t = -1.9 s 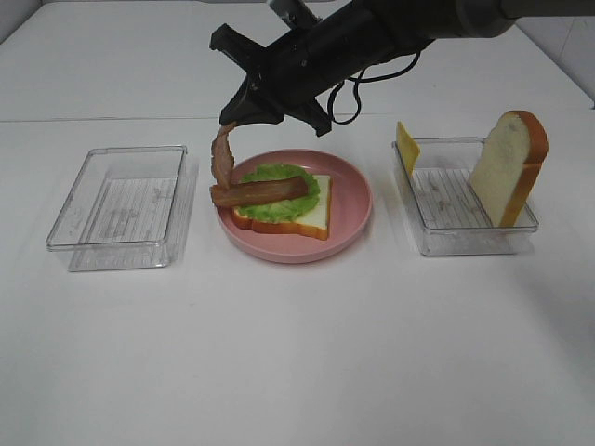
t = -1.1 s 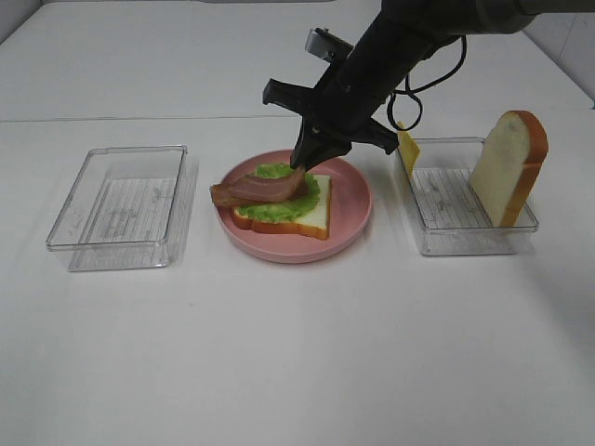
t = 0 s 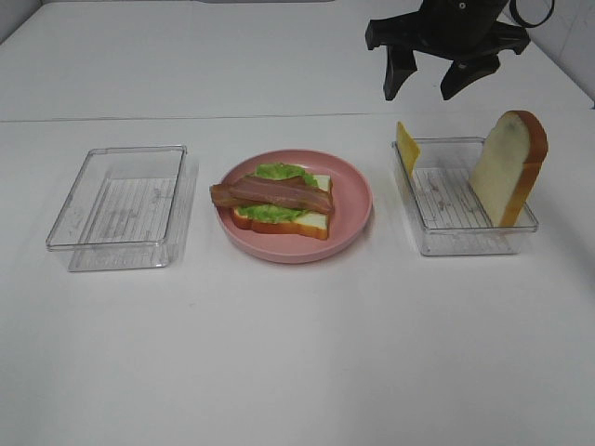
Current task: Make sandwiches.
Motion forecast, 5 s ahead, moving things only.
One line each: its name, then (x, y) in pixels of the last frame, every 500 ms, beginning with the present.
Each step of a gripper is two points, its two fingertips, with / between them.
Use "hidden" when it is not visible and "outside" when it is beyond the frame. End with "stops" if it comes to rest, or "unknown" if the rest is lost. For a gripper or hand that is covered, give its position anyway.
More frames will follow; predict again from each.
yellow cheese slice: (407, 149) (407, 149) (403, 146) (374, 127) (345, 107) (305, 117) (264, 157) (290, 164) (314, 170) (311, 173) (300, 177)
black robot gripper: (388, 99)/(445, 98) (389, 128)/(434, 126) (387, 149)/(420, 147) (364, 120)/(385, 121) (340, 91)/(350, 96) (301, 98)/(305, 104) (255, 141)/(262, 146) (269, 147)/(300, 150) (281, 153)/(334, 154) (276, 153)/(326, 156) (266, 149)/(309, 156)

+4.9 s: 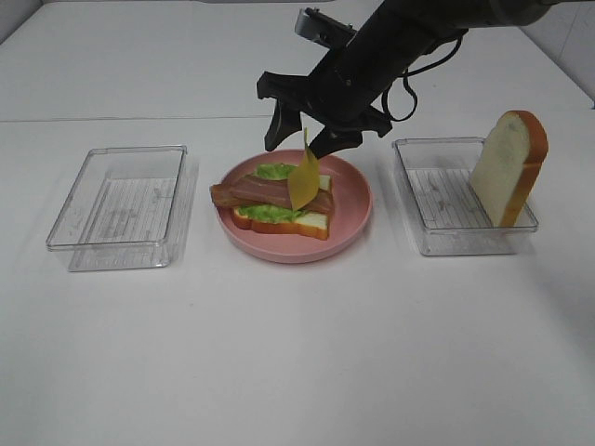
yellow cheese slice: (304, 176) (271, 185) (251, 191) stops
white bread slice: (509, 168) (509, 168) (509, 168) (509, 168) (509, 168) (509, 168) (507, 168) (488, 129) (360, 101) (271, 118) (257, 145)
black robot gripper: (268, 150)/(311, 156) (254, 147)/(291, 156) (281, 131)/(318, 141) (367, 96)/(417, 104) (451, 78)/(514, 80) (494, 120)/(559, 113) (507, 145)/(537, 138) (498, 104)/(517, 97) (380, 76)/(399, 79) (296, 99)/(314, 110) (277, 126)/(303, 148)

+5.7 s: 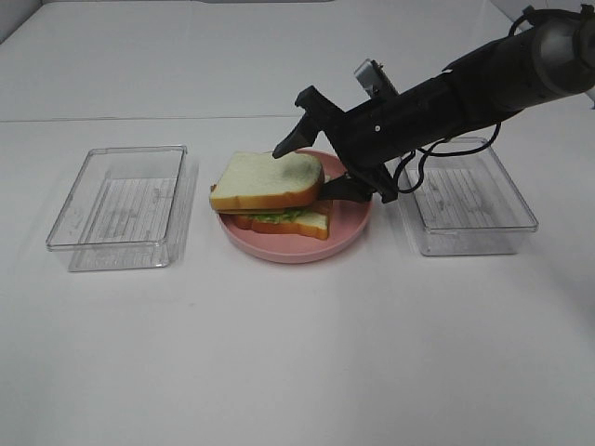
black robot gripper: (274, 156)/(319, 196) (335, 164)/(394, 177) (386, 172)/(456, 167) outside outside outside outside outside outside outside outside

